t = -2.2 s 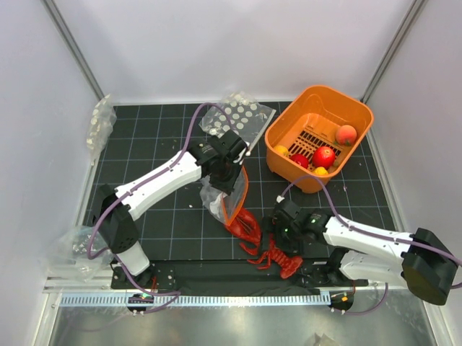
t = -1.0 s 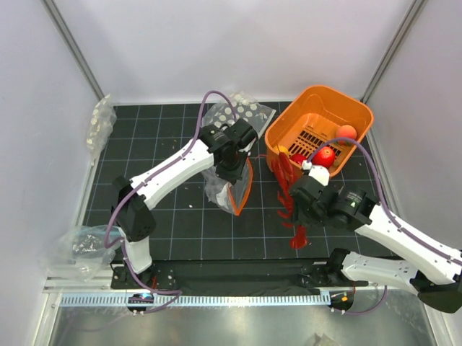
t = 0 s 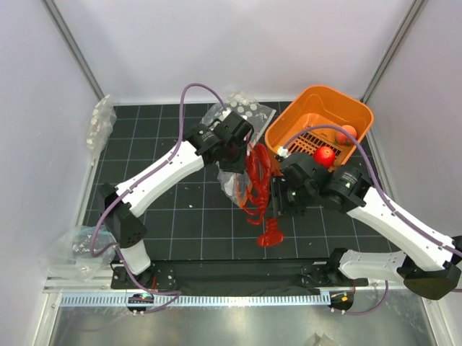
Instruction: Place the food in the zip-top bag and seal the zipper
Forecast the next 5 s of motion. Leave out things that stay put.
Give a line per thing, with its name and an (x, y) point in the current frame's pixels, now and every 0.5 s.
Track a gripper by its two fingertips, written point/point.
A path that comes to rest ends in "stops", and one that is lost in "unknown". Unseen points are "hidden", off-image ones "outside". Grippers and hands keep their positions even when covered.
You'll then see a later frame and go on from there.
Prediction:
red toy lobster: (263, 192) (260, 196) (260, 202) (259, 209) (258, 213) (259, 213) (262, 211) (263, 208) (262, 211) (260, 210) (258, 207)
clear bag with orange zipper: (238, 180) (238, 187) (238, 194) (232, 200) (224, 204) (220, 201) (218, 196) (217, 190) (215, 188) (218, 188) (223, 191)
robot's left gripper: (243, 172)/(243, 172) (250, 180)/(250, 180) (257, 184)/(257, 184) (251, 194)/(251, 194) (242, 201)/(242, 201) (231, 194)/(231, 194) (234, 187)/(234, 187) (221, 185)/(221, 185) (221, 181)/(221, 181) (227, 180)/(227, 180) (231, 186)/(231, 186)
robot's right gripper: (266, 216)/(276, 215) (261, 220)/(271, 220) (261, 223)/(270, 222) (263, 230)/(271, 228) (269, 228)/(276, 226) (276, 227)/(283, 225) (276, 220)/(283, 218) (280, 216)/(287, 215) (278, 221)/(284, 219) (277, 222)/(283, 221) (277, 217)/(284, 216)

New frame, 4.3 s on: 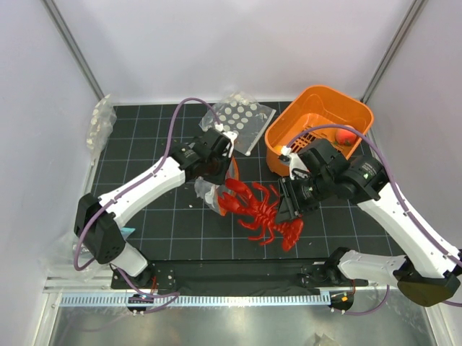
red toy lobster: (261, 211) (259, 208) (257, 205) (253, 203) (250, 203) (253, 204) (256, 206) (254, 203) (248, 200) (242, 195) (247, 192)
clear bag with orange zipper: (217, 187) (221, 190) (226, 192) (226, 193) (225, 195) (224, 194) (223, 194) (221, 195) (218, 196) (218, 194) (220, 190)
robot's left gripper: (224, 181)/(224, 181) (231, 180)/(231, 180) (233, 190)/(233, 190) (243, 192)/(243, 192) (248, 198)/(248, 198) (247, 198)/(247, 198) (241, 193)/(241, 193) (244, 197)/(244, 197) (244, 202)/(244, 202) (244, 212)/(244, 212) (243, 202)/(243, 202)
robot's right gripper: (277, 222)/(283, 220) (277, 219)/(284, 218) (271, 213)/(278, 212) (266, 206)/(272, 206) (263, 210)/(269, 210) (261, 203)/(267, 204) (271, 214)/(277, 213) (272, 212)/(278, 210) (260, 207)/(266, 206) (252, 196)/(257, 198) (262, 194)/(267, 196)

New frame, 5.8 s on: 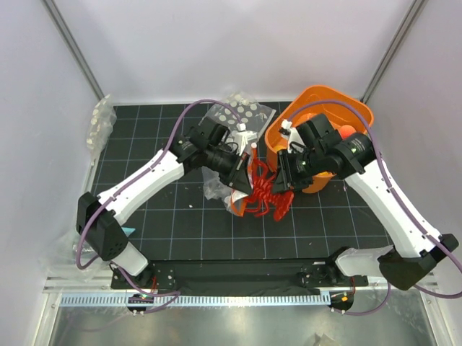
red toy lobster: (256, 189) (251, 190) (268, 210) (248, 176) (247, 198) (251, 197) (253, 197) (247, 166) (249, 119) (238, 115) (246, 152)
clear bag with orange zipper: (227, 180) (228, 180) (219, 185) (176, 170) (169, 169) (177, 167) (177, 169) (193, 168) (217, 171) (245, 180) (243, 186)
robot's left gripper: (253, 192)/(253, 192) (260, 187)/(260, 187) (208, 182)/(208, 182) (167, 173)/(167, 173) (158, 173)/(158, 173) (166, 172)/(166, 172) (165, 174)/(165, 174) (180, 173)/(180, 173) (208, 175)/(208, 175) (237, 182)/(237, 182) (238, 176)/(238, 176)
robot's right gripper: (272, 192)/(278, 192) (266, 194)/(271, 193) (285, 219)/(290, 218) (260, 191)/(274, 192) (270, 219)/(295, 218) (244, 195)/(267, 189) (243, 201)/(259, 196) (233, 182)/(246, 177) (239, 120)/(247, 109) (224, 125)/(227, 108) (236, 168)/(237, 150)

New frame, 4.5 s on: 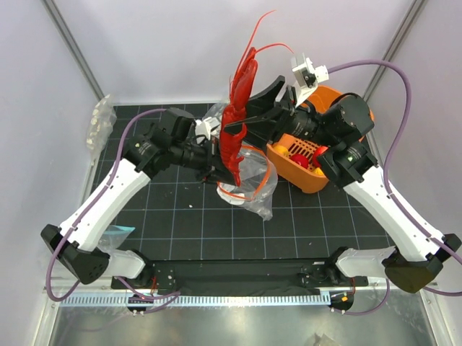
red toy lobster: (237, 115) (247, 155) (253, 163) (259, 171) (268, 176) (271, 188) (273, 196) (277, 195) (276, 183) (274, 183) (272, 180)
clear bag with orange zipper: (248, 181) (243, 186) (239, 184) (236, 182) (246, 186) (249, 194) (253, 202) (261, 202) (261, 195) (257, 195) (255, 195)
robot's left gripper: (237, 182)/(237, 182) (239, 175)/(239, 175) (246, 163)/(246, 163) (248, 162)/(248, 162) (258, 167)/(258, 167) (252, 188)/(253, 188) (238, 202)/(259, 194) (217, 213)/(244, 214) (235, 211)/(260, 231) (251, 217)/(259, 227) (247, 217)/(255, 229)
robot's right gripper: (225, 126)/(227, 109) (238, 170)/(239, 152) (243, 184)/(245, 163) (246, 183)/(249, 159) (254, 186)/(260, 169) (261, 185)/(270, 175) (261, 196)/(271, 187) (266, 196)/(278, 189) (264, 185)/(277, 180) (263, 185)/(276, 181) (263, 182)/(276, 179)

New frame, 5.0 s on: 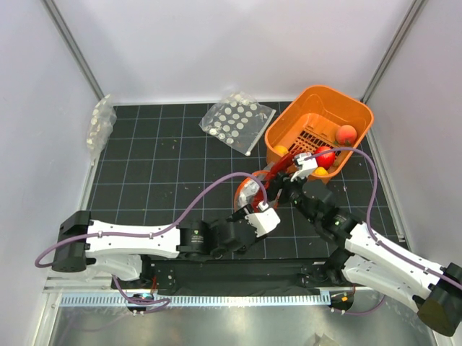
red toy lobster: (271, 180) (271, 179) (270, 180) (272, 182) (274, 192) (285, 212) (291, 217) stops
clear bag with orange zipper: (255, 195) (253, 195) (253, 194) (256, 196) (260, 210) (274, 230) (279, 236) stops
robot's left gripper: (248, 216)/(256, 229) (251, 209)/(259, 223) (255, 212)/(255, 212) (264, 199)/(264, 199) (256, 204)/(256, 204) (273, 229)/(273, 229) (288, 223)/(291, 231) (257, 195)/(280, 215) (260, 199)/(285, 207) (259, 202)/(276, 205) (274, 215)/(275, 215)
robot's right gripper: (262, 181)/(276, 178) (262, 180)/(275, 177) (262, 180)/(276, 178) (261, 178)/(274, 175) (256, 191)/(269, 185) (272, 213)/(285, 207) (280, 215)/(292, 210) (281, 215)/(293, 210) (281, 215)/(292, 209) (280, 214)/(292, 208) (277, 216)/(288, 209)

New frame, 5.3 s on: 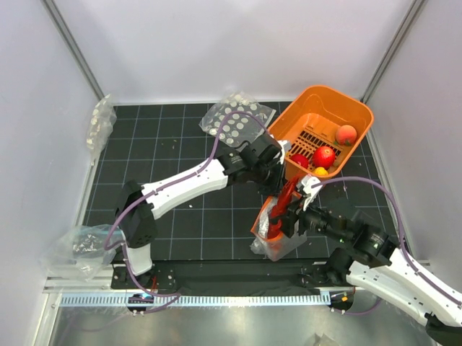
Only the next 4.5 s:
red toy lobster: (282, 213) (279, 212) (276, 210) (272, 208) (271, 208) (270, 207) (268, 204) (260, 200) (252, 196) (253, 199)
clear bag with orange zipper: (276, 231) (274, 229) (268, 227) (261, 226) (259, 225) (256, 223) (255, 216) (251, 207) (248, 198) (249, 200)
robot's left gripper: (286, 199)/(287, 199) (279, 196)/(280, 196) (273, 199)/(273, 199) (263, 201)/(263, 201) (262, 199)/(262, 199) (262, 199)/(262, 199) (262, 190)/(262, 190) (241, 172)/(241, 172) (241, 173)/(241, 173) (249, 177)/(262, 177)
robot's right gripper: (270, 219)/(280, 209) (273, 215)/(287, 206) (274, 200)/(292, 195) (291, 203)/(302, 205) (284, 210)/(293, 212) (277, 215)/(286, 216) (285, 209)/(285, 209) (292, 172)/(292, 172) (280, 190)/(280, 190) (281, 196)/(281, 196)

